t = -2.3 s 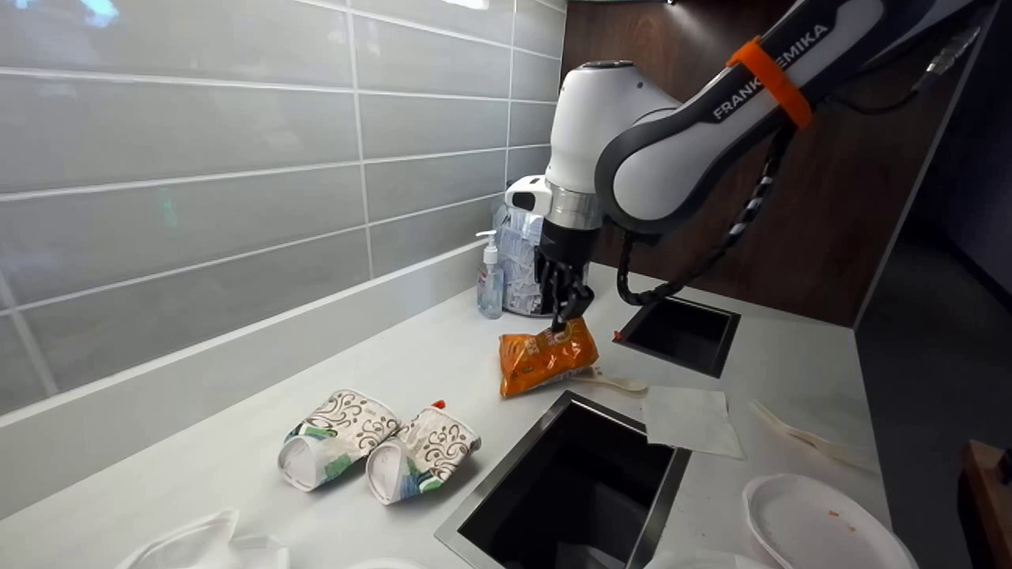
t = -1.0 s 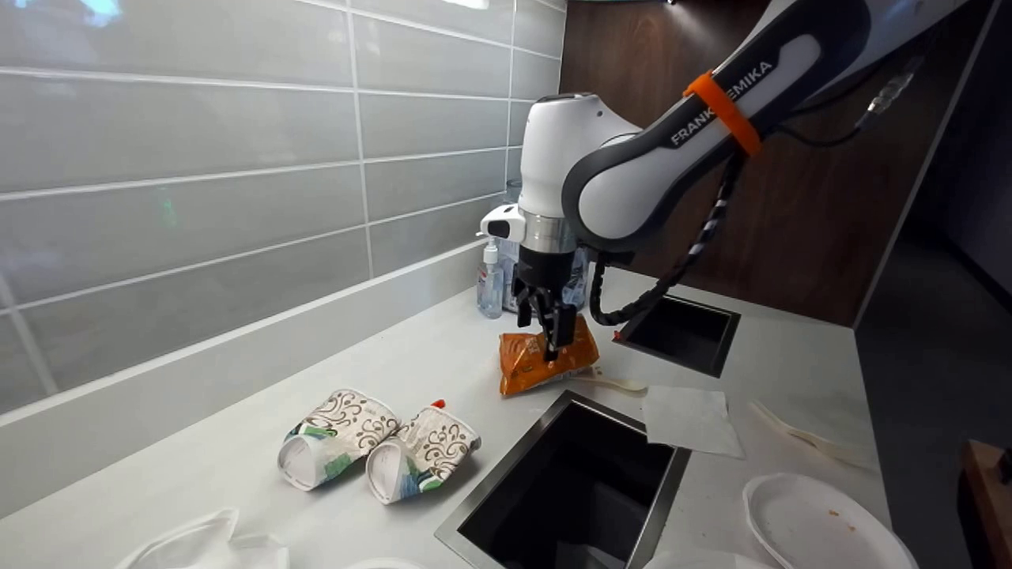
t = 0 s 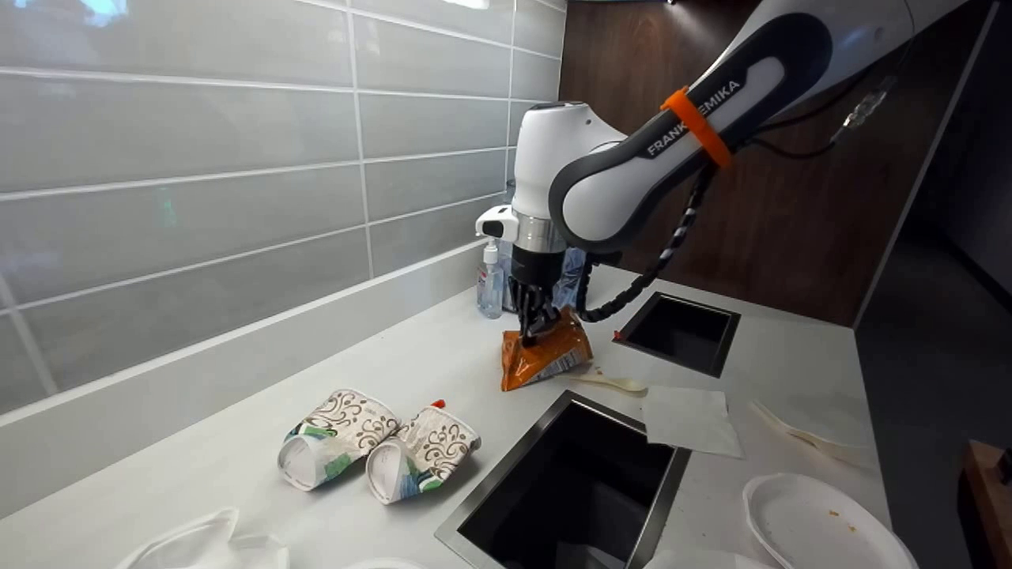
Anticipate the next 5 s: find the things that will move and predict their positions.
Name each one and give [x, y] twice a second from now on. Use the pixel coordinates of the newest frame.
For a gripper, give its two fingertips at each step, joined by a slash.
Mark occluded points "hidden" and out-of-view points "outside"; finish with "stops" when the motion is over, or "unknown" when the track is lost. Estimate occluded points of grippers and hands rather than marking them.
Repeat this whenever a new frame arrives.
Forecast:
orange snack bag: [544, 351] [531, 331] [503, 315] [506, 301] [527, 288] [566, 266] [585, 229] [599, 221] [615, 193] [675, 118] [669, 156]
gripper: [526, 341]/[529, 345] [517, 321]/[517, 321] [485, 297]/[485, 297] [464, 261]/[464, 261] [530, 252]/[531, 252] [584, 245]/[585, 245] [596, 204]/[597, 204] [613, 208]/[614, 208] [614, 179]/[615, 179] [678, 102]/[679, 103] [675, 134]/[676, 134]

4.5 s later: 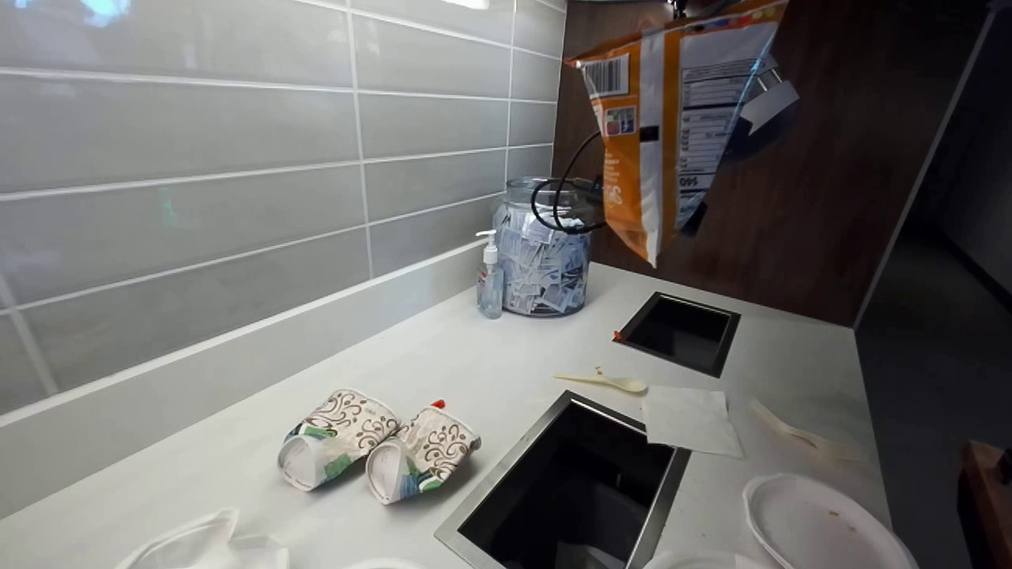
orange snack bag: [675, 115] [669, 153] [652, 203] [622, 238] [603, 251] [600, 256] [596, 261] [589, 249] [582, 231] [599, 240] [603, 242]
gripper: [674, 105]/[675, 105] [674, 137]/[675, 138] [659, 163]/[660, 163] [639, 195]/[640, 195] [608, 249]/[609, 250] [605, 240]/[606, 240] [607, 236]/[608, 236] [593, 230]/[593, 230] [593, 216]/[594, 216] [611, 216]/[612, 216] [614, 219]/[615, 220]

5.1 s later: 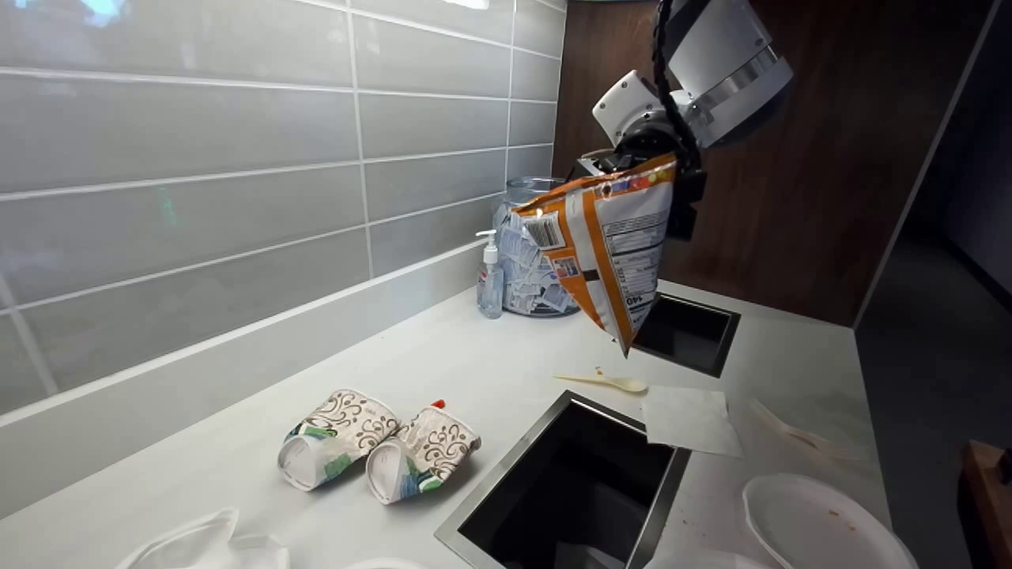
orange snack bag: [602, 242] [570, 258] [594, 280] [623, 302] [652, 324] [638, 340] [602, 338] [594, 480] [587, 566] stops
gripper: [614, 219]/[615, 220] [587, 229]/[588, 229] [542, 241]/[543, 241] [585, 270]/[586, 270] [640, 307]/[641, 307] [626, 322]/[626, 322] [591, 322]/[592, 322] [570, 315]/[614, 329] [561, 305]/[631, 327] [576, 292]/[618, 319] [593, 247]/[614, 279]

